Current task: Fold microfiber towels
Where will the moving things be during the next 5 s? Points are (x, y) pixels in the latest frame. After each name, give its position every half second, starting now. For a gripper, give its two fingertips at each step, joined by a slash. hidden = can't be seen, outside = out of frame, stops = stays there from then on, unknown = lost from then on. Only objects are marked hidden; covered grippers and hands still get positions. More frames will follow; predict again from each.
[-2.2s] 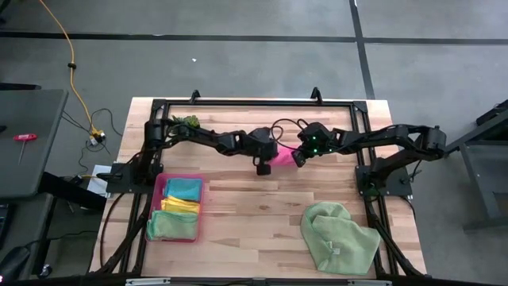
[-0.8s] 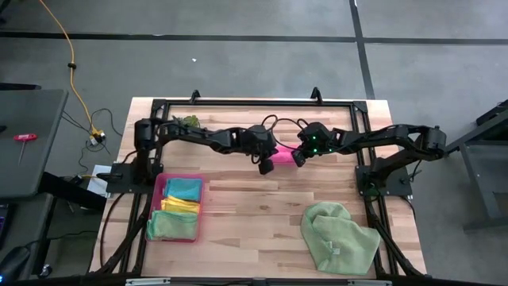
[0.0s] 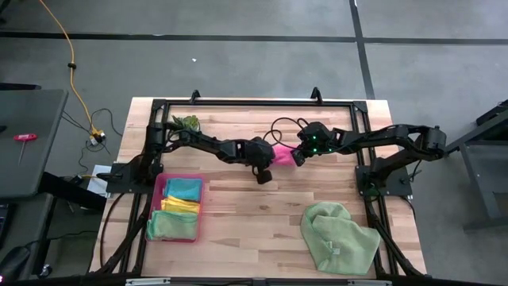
pink microfiber towel: (276, 155) (276, 155) (276, 155) (276, 155) (276, 155) (276, 155) (276, 155) (276, 155) (276, 155) (275, 156) (270, 165)
robot's left gripper: (271, 162)/(271, 162) (269, 161)/(269, 161) (265, 151)/(265, 151) (267, 156)/(267, 156) (254, 162)/(254, 162) (260, 172)/(260, 172) (260, 170)/(260, 170) (260, 170)/(260, 170) (260, 173)/(260, 173) (259, 164)/(259, 164) (249, 152)/(249, 152)
robot's right gripper: (291, 152)/(291, 152) (290, 151)/(290, 151) (291, 140)/(291, 140) (294, 134)/(294, 134) (298, 129)/(298, 129) (295, 147)/(295, 147) (295, 143)/(295, 143) (295, 141)/(295, 141) (288, 139)/(288, 139) (285, 151)/(285, 151) (281, 171)/(281, 171)

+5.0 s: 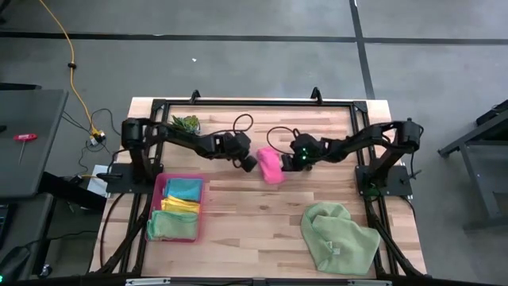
pink microfiber towel: (270, 165) (270, 165) (270, 165) (270, 165) (270, 165) (270, 165) (270, 165) (268, 166) (268, 163) (268, 147) (266, 143)
robot's left gripper: (249, 152)/(249, 152) (246, 148)/(246, 148) (234, 142)/(234, 142) (233, 141)/(233, 141) (233, 142)/(233, 142) (233, 144)/(233, 144) (233, 146)/(233, 146) (233, 146)/(233, 146) (233, 146)/(233, 146) (232, 143)/(232, 143) (238, 118)/(239, 121)
robot's right gripper: (281, 171)/(281, 171) (289, 150)/(289, 150) (285, 142)/(285, 142) (282, 147)/(285, 145) (280, 151)/(288, 146) (279, 158)/(288, 156) (273, 167)/(282, 165) (268, 167)/(276, 166) (269, 165)/(272, 164) (269, 149)/(269, 149) (269, 143)/(269, 143)

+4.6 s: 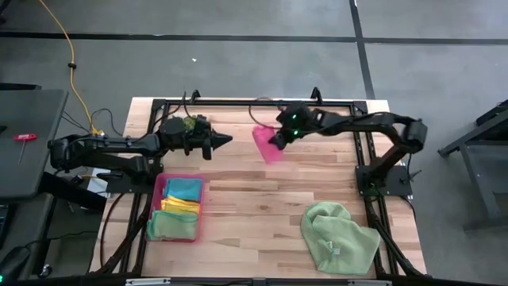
pink microfiber towel: (268, 144) (266, 143) (265, 143) (264, 144) (264, 142) (262, 141) (259, 141) (214, 156) (200, 171) (185, 185) (184, 188)
robot's left gripper: (233, 139)/(233, 139) (241, 115)/(242, 119) (250, 124)/(252, 132) (258, 133)/(260, 138) (261, 138)/(261, 147) (261, 138)/(262, 148) (256, 143)/(256, 144) (215, 156)/(215, 156) (183, 169)/(183, 169) (185, 185)/(185, 185) (187, 191)/(187, 191)
robot's right gripper: (269, 143)/(269, 143) (269, 144)/(269, 144) (268, 143)/(268, 143) (267, 146)/(267, 146) (266, 140)/(266, 140) (265, 141)/(265, 141) (266, 138)/(266, 137) (279, 121)/(283, 112) (280, 115)/(286, 108) (282, 112)/(288, 105) (284, 113)/(290, 106)

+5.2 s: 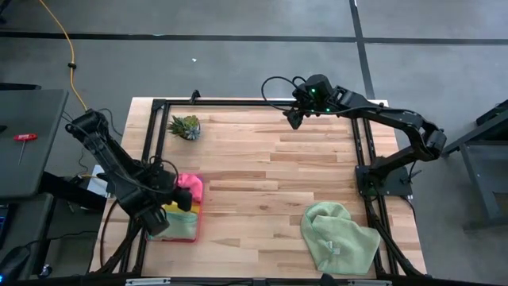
robot's left gripper: (189, 188)/(189, 188) (181, 194)/(181, 194) (185, 191)/(185, 191) (191, 186)/(191, 186) (186, 189)/(186, 189) (188, 190)/(188, 190) (187, 192)/(187, 192) (179, 190)/(184, 193) (165, 180)/(175, 187) (168, 175)/(176, 181) (188, 170)/(189, 170)

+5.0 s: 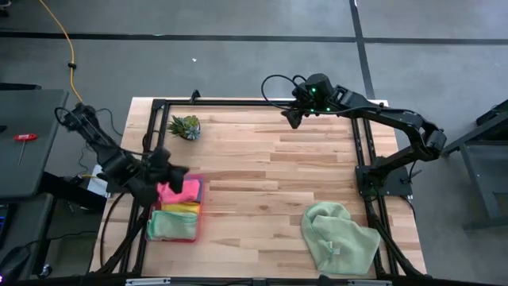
light green microfiber towel: (338, 239) (338, 239) (338, 239) (338, 239) (338, 239) (338, 239) (339, 239) (339, 239) (338, 237) (292, 189) (264, 157)
robot's left gripper: (188, 170)/(189, 170) (233, 142)/(233, 142) (247, 119)/(247, 119) (240, 131)/(240, 131) (232, 132)/(232, 132) (232, 132)/(232, 132) (232, 130)/(232, 130) (232, 130)/(232, 130) (232, 130)/(232, 130) (232, 127)/(232, 127) (234, 131)/(234, 132)
robot's right gripper: (282, 113)/(288, 106) (278, 124)/(281, 117) (273, 127)/(274, 118) (278, 162)/(281, 155) (305, 219)/(315, 215) (325, 252)/(337, 248) (323, 255)/(334, 251) (322, 255)/(332, 251) (321, 243)/(321, 243) (284, 154)/(284, 154) (291, 129)/(291, 129)

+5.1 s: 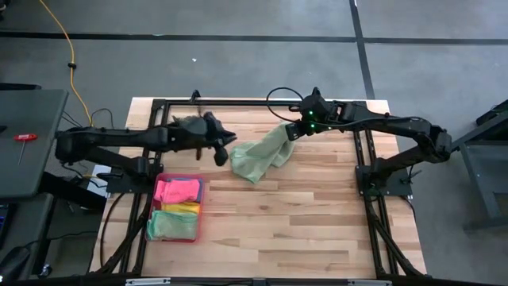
light green microfiber towel: (262, 154) (262, 154) (262, 154) (260, 154) (260, 154) (262, 141) (264, 131) (263, 129) (263, 131) (263, 149) (263, 166)
robot's left gripper: (236, 135)/(236, 137) (244, 153)/(246, 159) (235, 157)/(237, 163) (226, 166)/(227, 170) (228, 165)/(229, 167) (226, 139)/(226, 139) (216, 80)/(216, 80) (209, 85)/(209, 85) (215, 154)/(215, 154) (213, 199)/(213, 199) (218, 183)/(218, 183)
robot's right gripper: (291, 129)/(291, 129) (291, 129)/(291, 129) (291, 130)/(291, 130) (291, 130)/(291, 130) (291, 129)/(291, 129) (300, 120)/(300, 120) (316, 91)/(316, 91) (314, 100)/(314, 100) (307, 153)/(307, 153) (307, 201)/(307, 201) (303, 191)/(303, 191)

